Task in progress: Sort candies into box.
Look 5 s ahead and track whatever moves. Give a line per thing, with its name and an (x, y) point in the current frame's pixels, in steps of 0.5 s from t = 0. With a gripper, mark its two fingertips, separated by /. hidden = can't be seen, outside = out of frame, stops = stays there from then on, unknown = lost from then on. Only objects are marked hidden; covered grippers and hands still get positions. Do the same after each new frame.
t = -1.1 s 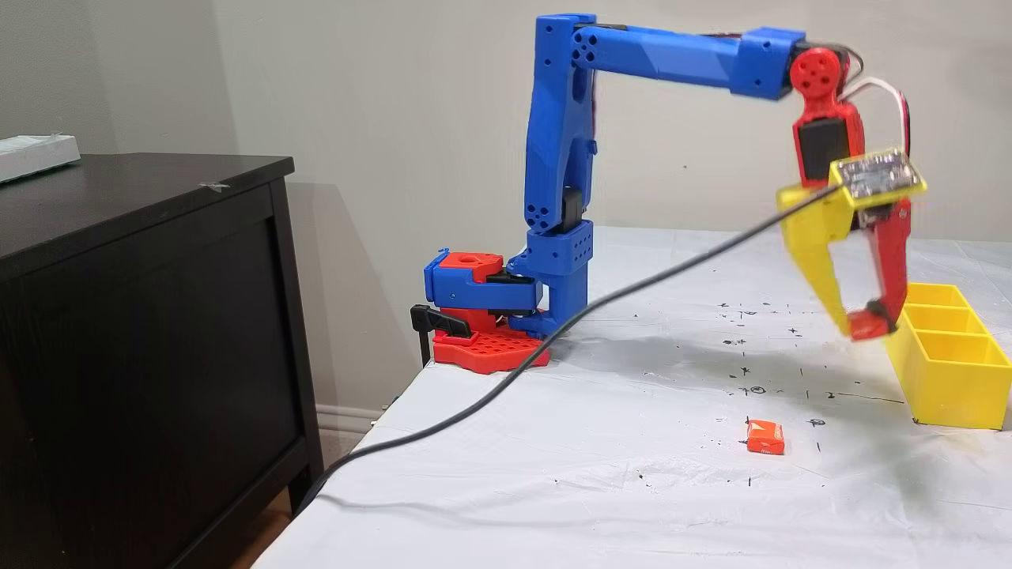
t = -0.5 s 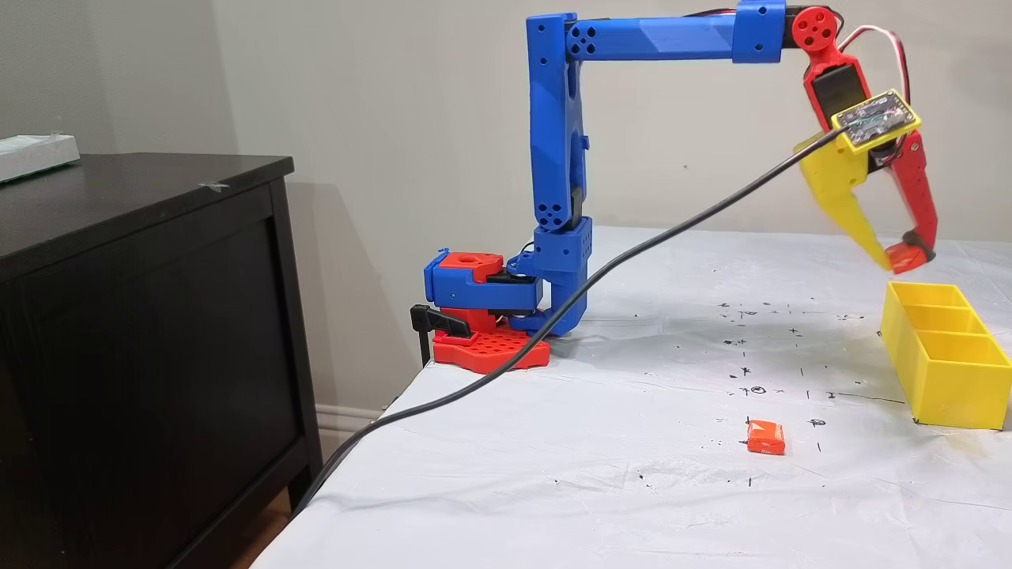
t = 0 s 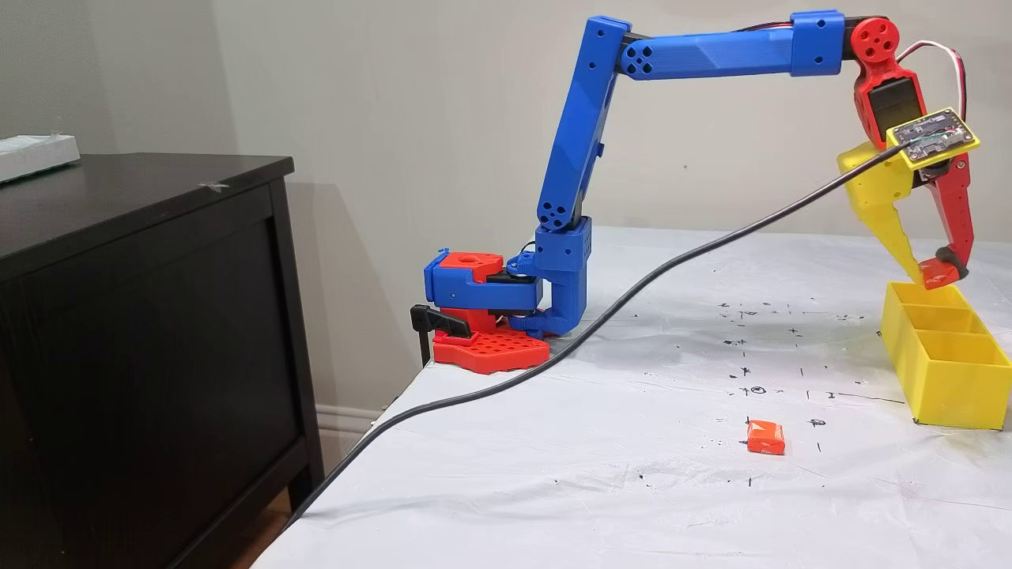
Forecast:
red wrapped candy: (765, 438) (765, 438) (765, 438) (765, 438) (765, 438) (765, 438) (765, 438) (765, 438) (770, 438) (772, 438) (806, 397)
yellow and red gripper: (922, 283)/(961, 275) (918, 288)/(974, 279) (913, 293)/(986, 282) (907, 297)/(930, 292) (842, 311)/(852, 308) (765, 365)/(792, 364) (728, 407)/(799, 407) (727, 426)/(827, 424) (750, 433)/(843, 431) (751, 443)/(831, 444) (785, 406)/(851, 404)

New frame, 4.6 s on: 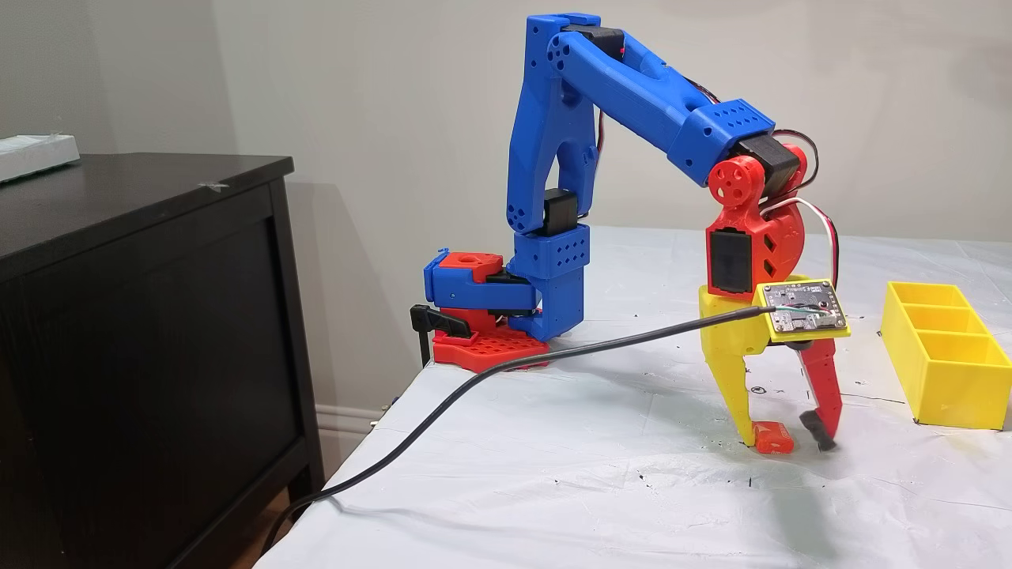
red wrapped candy: (772, 438) (815, 386) (859, 335) (920, 303) (949, 308) hidden hidden hidden hidden hidden hidden
yellow and red gripper: (749, 446)/(827, 447) (794, 396)/(857, 393) (838, 346)/(886, 339) (900, 313)/(944, 305) (931, 321)/(980, 311) (937, 328)/(1003, 309) (942, 329)/(994, 313) (946, 326)/(964, 321) (893, 326)/(905, 322) (729, 311)/(737, 307) (713, 326)/(721, 321)

